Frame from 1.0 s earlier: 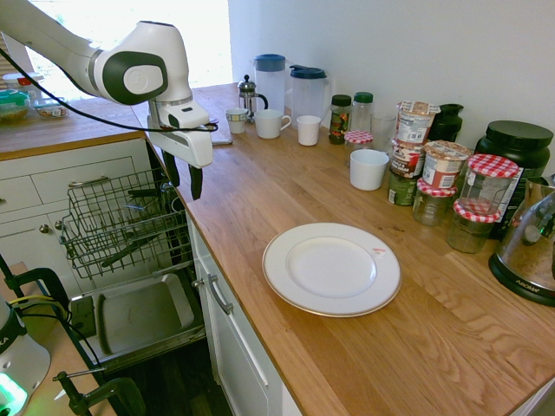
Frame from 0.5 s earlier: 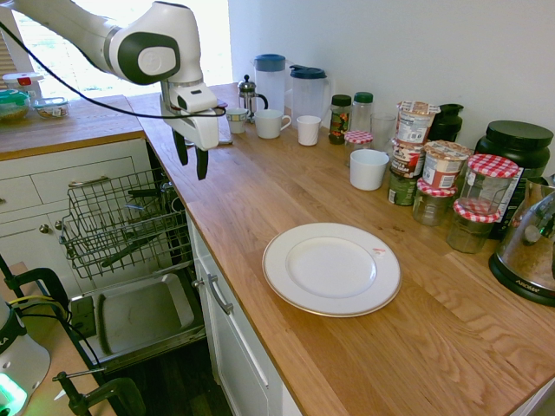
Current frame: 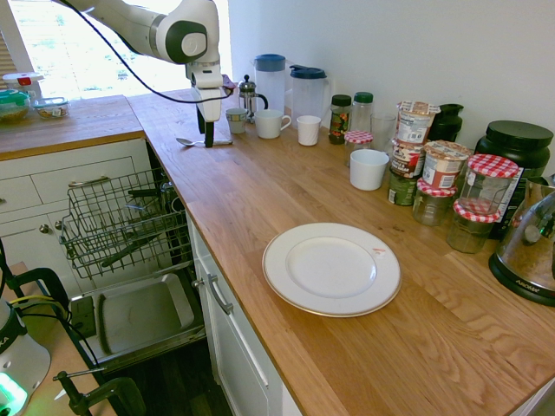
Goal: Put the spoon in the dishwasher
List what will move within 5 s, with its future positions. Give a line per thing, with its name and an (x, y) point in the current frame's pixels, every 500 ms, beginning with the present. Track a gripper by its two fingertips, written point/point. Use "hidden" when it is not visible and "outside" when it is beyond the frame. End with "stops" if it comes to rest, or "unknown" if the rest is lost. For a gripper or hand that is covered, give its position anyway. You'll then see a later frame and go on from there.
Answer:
metal spoon: (204, 142) (204, 142) (204, 142) (204, 142) (204, 142) (204, 142) (204, 142) (204, 141) (203, 141) (186, 133) (153, 129)
gripper: (210, 146)/(204, 133) (211, 138)/(211, 130) (208, 133)/(209, 125) (202, 141)/(203, 134) (205, 145)/(207, 136) (203, 148)/(205, 139) (202, 147)/(205, 138) (203, 145)/(205, 139) (202, 142)/(203, 141) (186, 136)/(186, 136) (150, 127)/(151, 126)

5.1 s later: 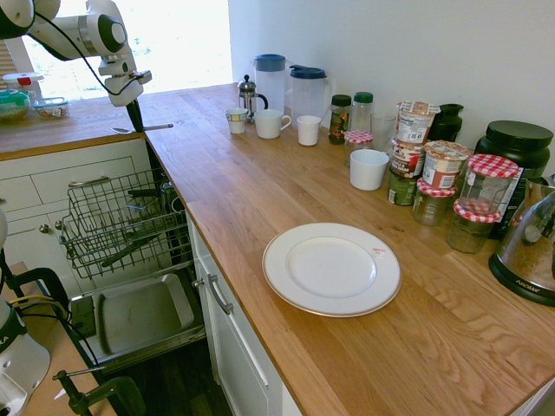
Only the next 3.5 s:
metal spoon: (142, 129) (125, 145) (124, 174) (110, 179) (102, 205) (108, 223) (114, 234) (119, 244)
gripper: (142, 129)/(142, 129) (122, 148)/(122, 147) (124, 175)/(124, 175) (109, 178)/(109, 178) (100, 208)/(100, 208) (109, 225)/(109, 224) (116, 239)/(116, 238) (120, 240)/(120, 240)

